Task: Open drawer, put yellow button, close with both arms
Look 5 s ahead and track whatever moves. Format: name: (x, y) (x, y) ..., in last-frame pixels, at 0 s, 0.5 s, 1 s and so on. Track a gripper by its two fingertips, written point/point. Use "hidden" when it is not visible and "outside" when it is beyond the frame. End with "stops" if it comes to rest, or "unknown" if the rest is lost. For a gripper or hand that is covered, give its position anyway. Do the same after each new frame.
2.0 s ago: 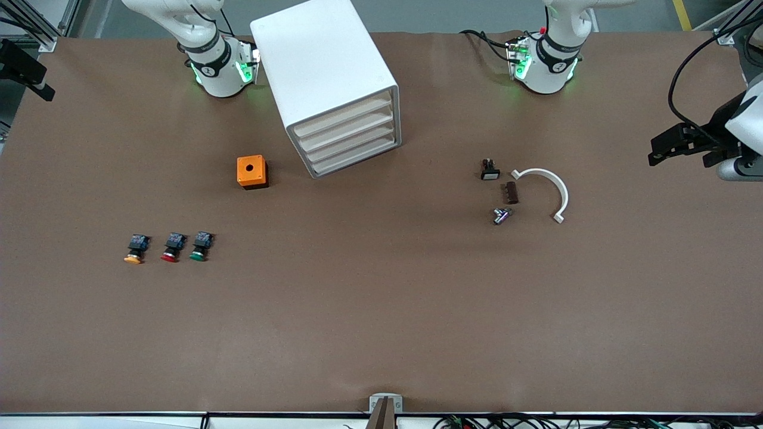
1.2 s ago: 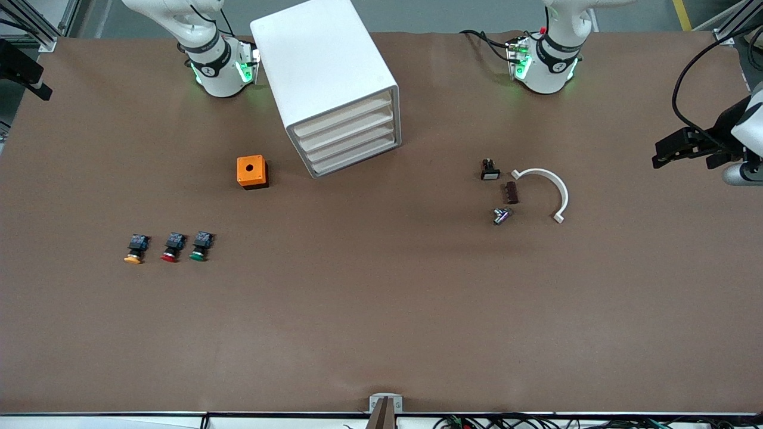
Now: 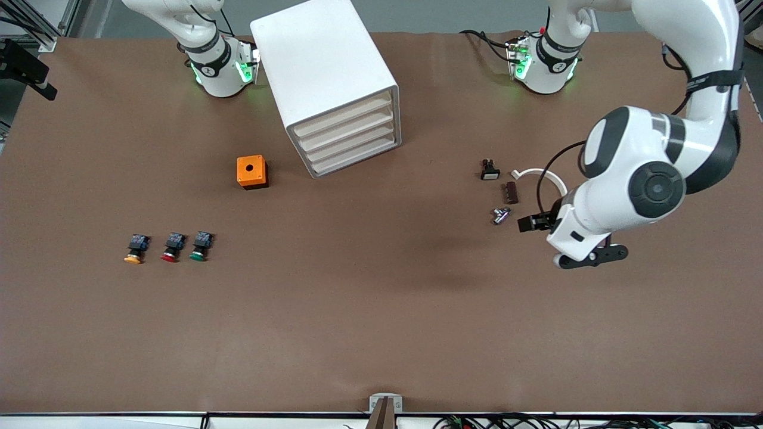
robot's left gripper: (524, 225)/(562, 218) (478, 228)/(511, 210) (425, 214)/(447, 186) (408, 199)/(417, 166) (404, 183)/(405, 155) (401, 160)/(401, 136) (383, 139)/(383, 125) (376, 131)/(376, 119) (368, 120)/(368, 109) (364, 115)/(364, 103) (361, 108)/(361, 98)
robot's right gripper: outside/(53, 96) outside/(52, 96) outside/(52, 96) outside/(51, 96) outside/(49, 97) outside/(47, 99) (16, 129)/(65, 132) (32, 159)/(78, 162) (19, 181)/(64, 188) (54, 210)/(92, 216) (93, 218)/(126, 225)

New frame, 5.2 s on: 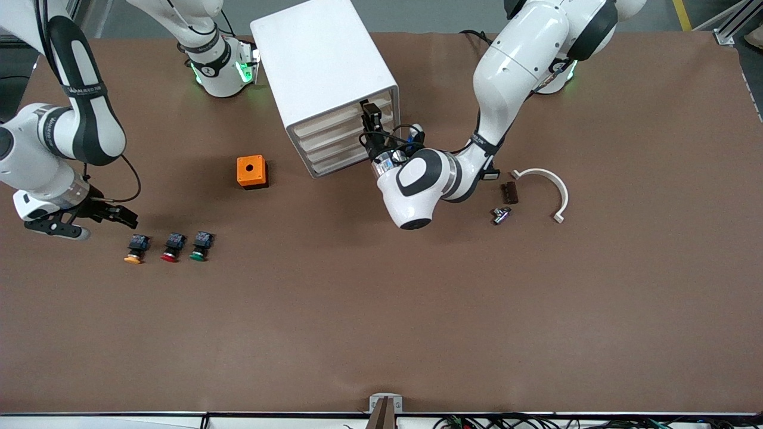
yellow push button: (137, 249) (137, 249) (137, 249) (137, 249) (137, 249) (137, 249) (137, 249) (137, 249) (138, 249) (154, 244) (186, 232)
white drawer: (325, 72) (325, 72) (325, 73) (335, 94) (344, 119) stops
robot's left gripper: (361, 106)/(361, 97) (361, 102)/(361, 99) (362, 103)/(362, 100) (372, 122)/(372, 119) (380, 143)/(380, 138) (381, 147)/(381, 141) (384, 160)/(386, 140) (385, 169)/(393, 142) (399, 179)/(414, 150) (417, 208)/(438, 179) (420, 222)/(444, 196)
robot's right gripper: (100, 219)/(132, 225) (96, 221)/(127, 227) (113, 227)/(142, 232) (112, 236)/(141, 241) (113, 239)/(142, 244) (118, 239)/(147, 244) (121, 239)/(149, 243) (126, 239)/(147, 243) (132, 241)/(144, 243) (152, 235)/(164, 239) (188, 217)/(200, 225)

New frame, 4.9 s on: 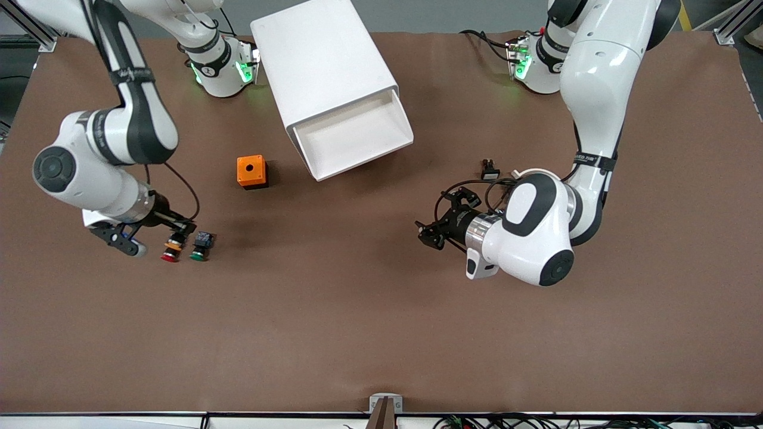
yellow push button: (178, 238) (249, 184) (310, 137) (346, 126) (362, 137) stops
robot's left gripper: (419, 222)/(442, 194) (421, 221)/(449, 199) (411, 230)/(443, 213) (401, 220)/(435, 206) (402, 219)/(435, 203) (402, 221)/(433, 203) (402, 220)/(433, 201) (389, 206)/(422, 190) (396, 210)/(428, 193) (417, 225)/(447, 205) (418, 226)/(449, 205)
robot's right gripper: (181, 220)/(193, 228) (254, 170)/(265, 182) (325, 115)/(334, 128) (358, 116)/(365, 129) (369, 125)/(375, 138) (371, 126)/(380, 145) (351, 110)/(379, 134) (351, 110)/(379, 134) (342, 108)/(374, 128) stops

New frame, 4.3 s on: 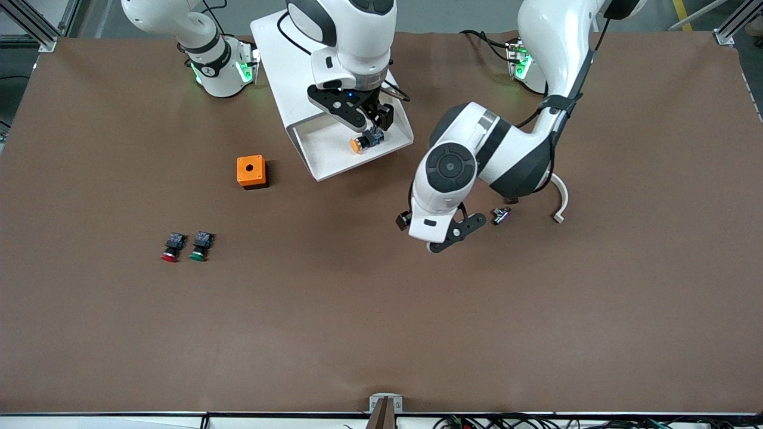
white drawer: (346, 123) (346, 123) (346, 123) (346, 123) (346, 123) (346, 123) (346, 123) (346, 123) (344, 117) (341, 111) (335, 95)
robot's left gripper: (411, 222)/(442, 202) (418, 226)/(449, 205) (414, 223)/(445, 203) (414, 223)/(445, 203) (416, 224)/(447, 204) (417, 224)/(447, 204) (417, 224)/(447, 204) (397, 208)/(429, 191) (375, 184)/(407, 170) (353, 159)/(386, 148) (345, 149)/(378, 137)
robot's right gripper: (342, 108)/(374, 128) (340, 109)/(372, 129) (340, 109)/(372, 129) (328, 114)/(364, 129) (347, 138)/(381, 153) (351, 145)/(385, 160) (281, 163)/(322, 174) (146, 171)/(195, 171) (60, 171)/(110, 168) (31, 169)/(81, 168) (33, 166)/(82, 166)

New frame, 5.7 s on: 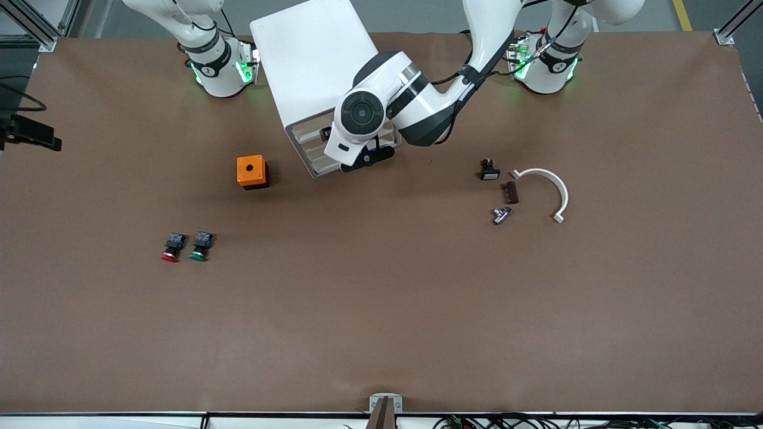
robot's left gripper: (333, 132)/(365, 120) (332, 127)/(364, 116) (333, 129)/(365, 118) (348, 153)/(379, 138) (372, 180)/(402, 160) (402, 200)/(432, 178) (434, 221)/(465, 200) (496, 205)/(534, 193) (554, 174)/(597, 167) (603, 141)/(647, 140) (618, 143)/(661, 142)
robot's right gripper: (5, 144)/(58, 145) (0, 123)/(52, 124) (18, 110)/(68, 110) (18, 110)/(68, 110) (12, 109)/(62, 109) (20, 110)/(69, 109) (23, 113)/(73, 111) (18, 113)/(68, 112) stops

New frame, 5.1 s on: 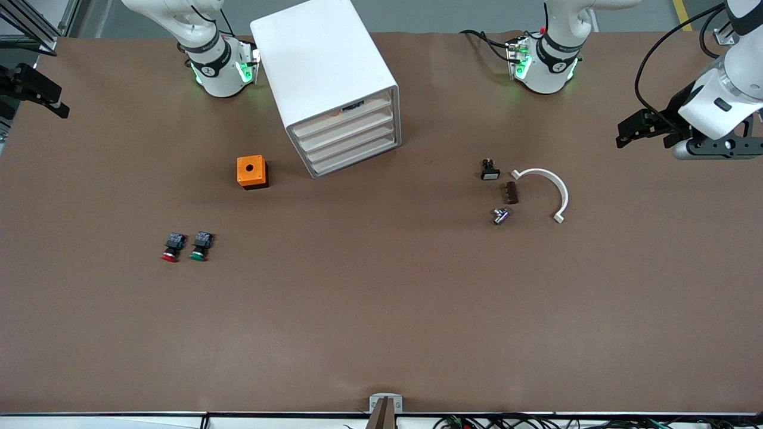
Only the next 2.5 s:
robot's left gripper: (619, 144)/(662, 144) (628, 154)/(673, 153) (638, 167)/(685, 166) (642, 175)/(691, 175) (649, 186)/(699, 185) (646, 183)/(696, 183)

